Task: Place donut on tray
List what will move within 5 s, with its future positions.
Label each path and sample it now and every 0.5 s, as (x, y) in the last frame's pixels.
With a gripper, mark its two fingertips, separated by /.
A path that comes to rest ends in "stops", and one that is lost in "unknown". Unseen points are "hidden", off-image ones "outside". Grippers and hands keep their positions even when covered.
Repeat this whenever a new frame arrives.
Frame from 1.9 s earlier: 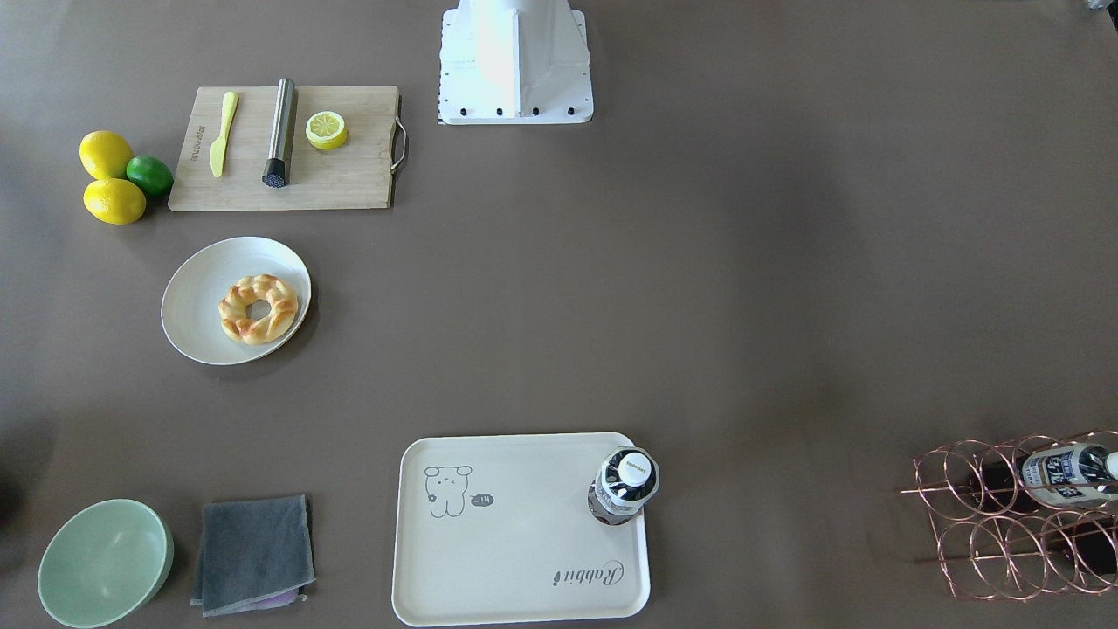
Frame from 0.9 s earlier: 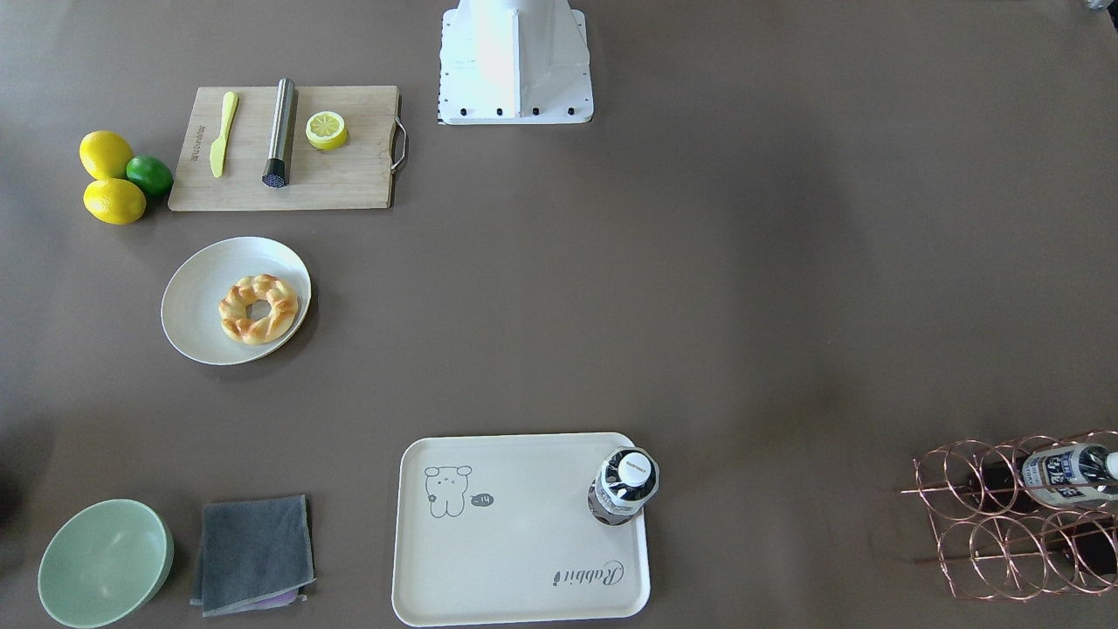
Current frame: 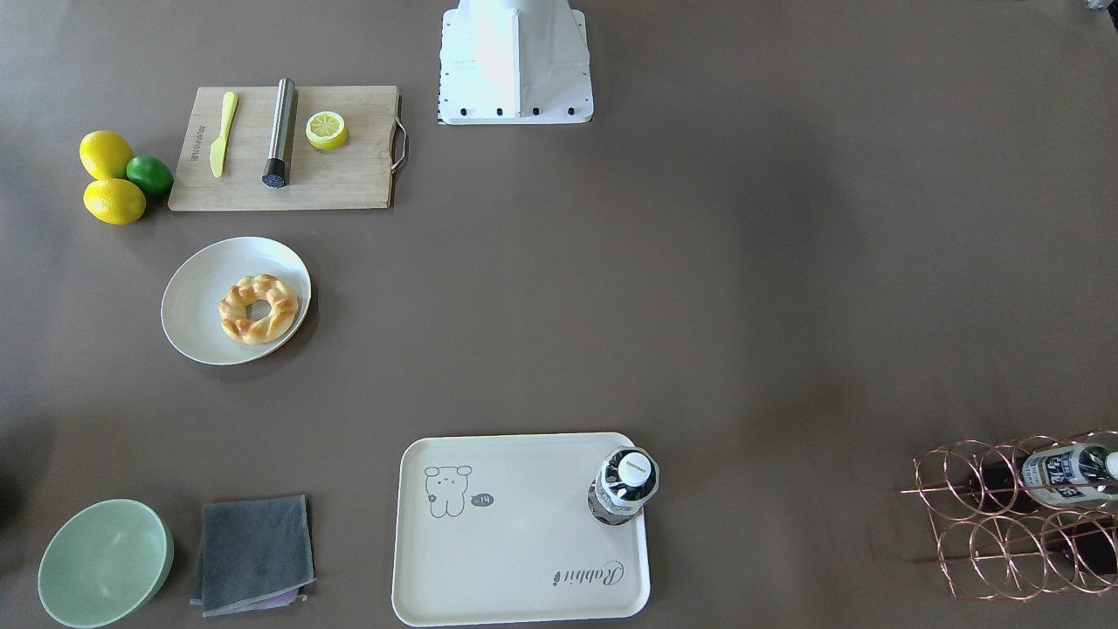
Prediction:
black robot gripper: outside outside outside outside outside outside (134, 279)/(143, 299) (166, 282)/(172, 300) (172, 292)/(175, 304) (170, 304)/(172, 309) (154, 310)/(156, 313)

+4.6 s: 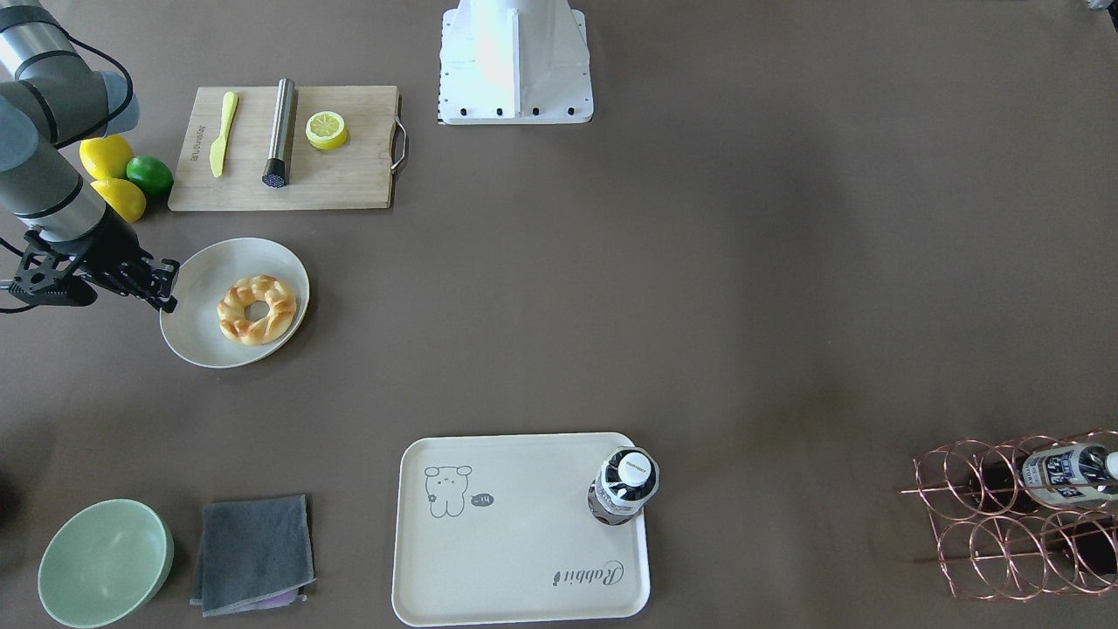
white plate: (234, 302) (220, 316) (205, 330) (229, 365) (322, 437) (386, 480) (451, 523) (480, 539) (484, 535) stops
golden twisted donut: (257, 311) (244, 326) (231, 341) (254, 378) (344, 451) (406, 496) (468, 540) (496, 558) stops
black robot gripper: (169, 306)/(171, 309) (152, 310)/(154, 314) (136, 315)/(137, 318) (158, 341)/(159, 345) (253, 404)/(253, 407) (321, 441)/(322, 442) (388, 479)/(391, 478) (425, 495)/(427, 490) (437, 497)/(436, 487) (449, 498)/(446, 483) (350, 454)/(345, 444)

